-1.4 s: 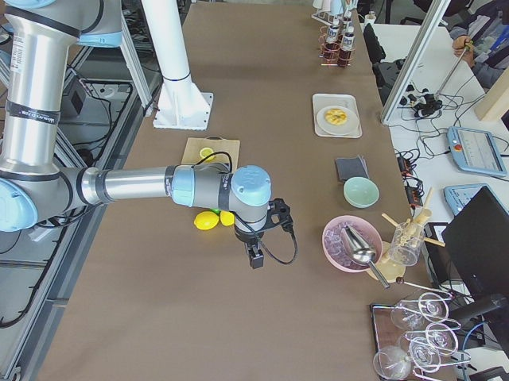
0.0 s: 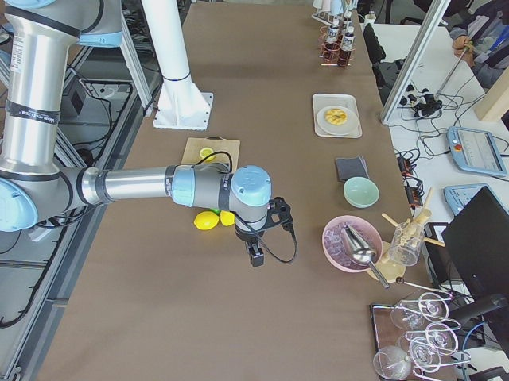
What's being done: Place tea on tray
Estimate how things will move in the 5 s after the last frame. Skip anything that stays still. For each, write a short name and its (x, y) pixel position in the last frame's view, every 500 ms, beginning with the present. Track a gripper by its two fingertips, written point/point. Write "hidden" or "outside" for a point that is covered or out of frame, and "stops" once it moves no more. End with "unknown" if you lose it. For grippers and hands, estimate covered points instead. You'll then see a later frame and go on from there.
robot's left gripper: outside outside outside outside (316, 2)/(316, 10) (324, 12)/(324, 20) (327, 17)/(327, 25) (330, 22)/(330, 30) (332, 21)/(331, 29) (335, 20)/(334, 27) (336, 21)/(336, 28)

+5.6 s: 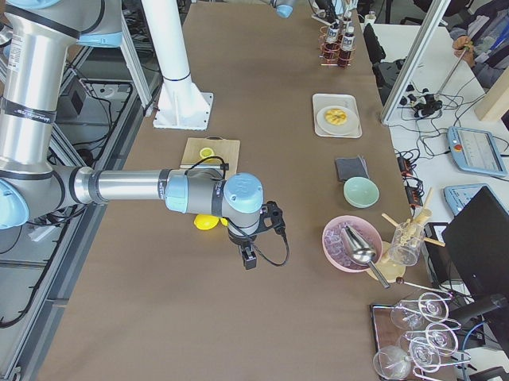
dark tea bottle with white cap: (332, 40) (332, 40) (336, 20) (331, 12) (314, 24) (296, 48) (278, 75) (270, 87) (266, 91) (262, 96) (263, 97)
robot's left gripper: (335, 23)/(334, 29) (335, 24)/(335, 28) (344, 4)/(344, 6) outside outside/(323, 1) (295, 36)/(296, 40) (279, 61)/(280, 65) (271, 76)/(272, 81) (270, 79)/(271, 83) (269, 77)/(271, 84) (268, 68)/(269, 79)
robot's right gripper: (238, 236)/(247, 263) (239, 234)/(248, 261) (240, 232)/(249, 259) (240, 232)/(250, 258) (241, 231)/(251, 257) (241, 229)/(251, 255) (245, 226)/(255, 252) (245, 226)/(256, 252) (245, 227)/(256, 252) (245, 227)/(256, 252) (251, 218)/(261, 243)

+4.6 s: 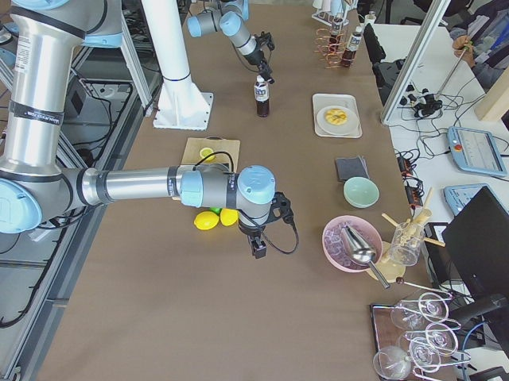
dark tea bottle with white cap: (262, 97) (263, 97) (264, 97) (264, 97) (264, 97) (264, 97) (264, 97) (264, 97) (264, 97) (266, 96) (272, 92)
robot's left gripper: (269, 76)/(271, 84) (269, 64)/(269, 76) (284, 43)/(281, 55) (296, 22)/(291, 31) (293, 5)/(289, 12) outside/(284, 6) outside/(277, 4) stops
robot's right gripper: (245, 227)/(256, 252) (257, 212)/(267, 238) (290, 170)/(296, 193) (292, 125)/(294, 145) (270, 90)/(267, 107) (253, 67)/(249, 81) (259, 66)/(258, 78) (267, 72)/(267, 82) (266, 75)/(267, 84) (267, 80)/(268, 84) (276, 74)/(276, 78)

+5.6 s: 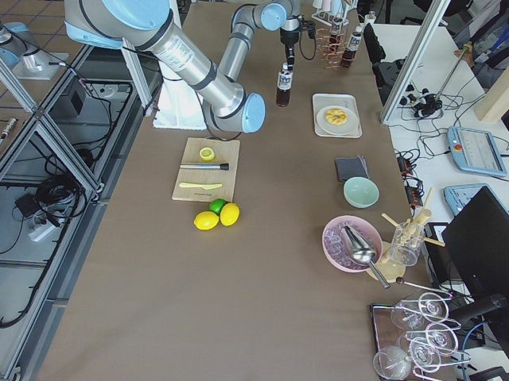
dark tea bottle with white cap: (284, 86) (310, 81) (332, 78) (333, 81) (334, 83) (335, 84) stops
robot's right gripper: (311, 59)/(312, 63) (328, 53)/(330, 57) (339, 61)/(340, 65) (342, 66)/(344, 70) (340, 66)/(341, 70) (340, 68)/(342, 72) (341, 68)/(342, 72) (339, 66)/(342, 73) (339, 58)/(344, 69) (339, 63)/(345, 75) (323, 93)/(330, 107)

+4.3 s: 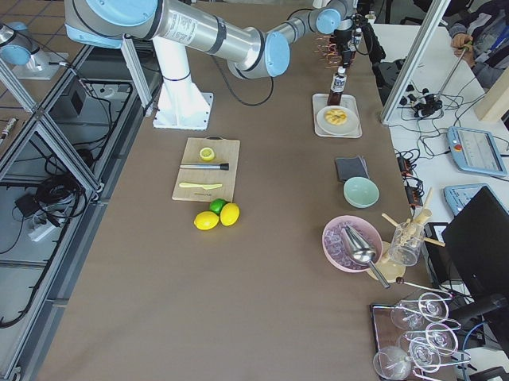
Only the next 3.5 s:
robot's right gripper: (340, 59)/(345, 71) (330, 78)/(337, 91) (310, 131)/(319, 148) (281, 198)/(290, 222) (255, 231)/(262, 259) (257, 233)/(265, 261) (266, 239)/(274, 268) (268, 239)/(276, 268)

